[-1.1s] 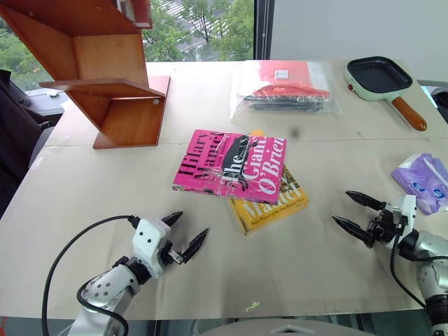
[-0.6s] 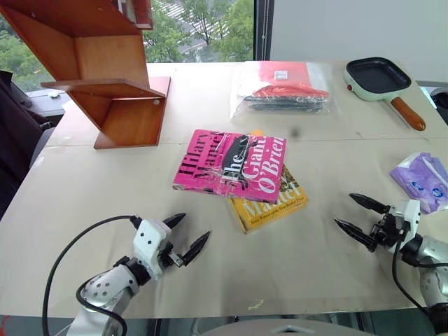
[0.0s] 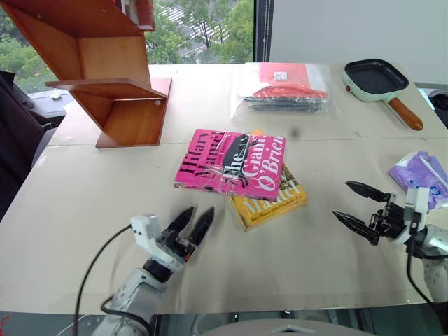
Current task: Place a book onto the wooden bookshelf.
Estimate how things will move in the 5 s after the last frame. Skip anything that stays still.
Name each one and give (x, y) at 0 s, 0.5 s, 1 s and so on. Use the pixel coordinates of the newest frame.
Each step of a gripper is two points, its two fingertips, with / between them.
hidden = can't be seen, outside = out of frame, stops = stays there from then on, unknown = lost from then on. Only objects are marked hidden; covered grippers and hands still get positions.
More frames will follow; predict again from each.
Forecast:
pink book: (232, 165) (234, 162) (238, 161) (235, 148) (223, 70) (176, 31) (134, 52) (106, 68) (90, 67) (94, 69) (98, 72)
left gripper: (193, 207)/(214, 206) (204, 186)/(206, 174) (220, 176)/(222, 163) (214, 166)/(216, 154) (197, 81)/(210, 79) (161, 34)/(167, 50) (133, 55)/(131, 74) (103, 64)/(102, 81) (78, 54)/(78, 75) (75, 50)/(76, 80) (59, 43)/(78, 89)
right gripper: (345, 183)/(333, 211) (338, 176)/(330, 214) (342, 174)/(333, 215) (343, 172)/(334, 213) (339, 143)/(330, 180) (332, 114)/(325, 150) (330, 102)/(325, 136) (329, 99)/(324, 132) (329, 96)/(322, 130) (330, 92)/(321, 126) (332, 93)/(321, 127)

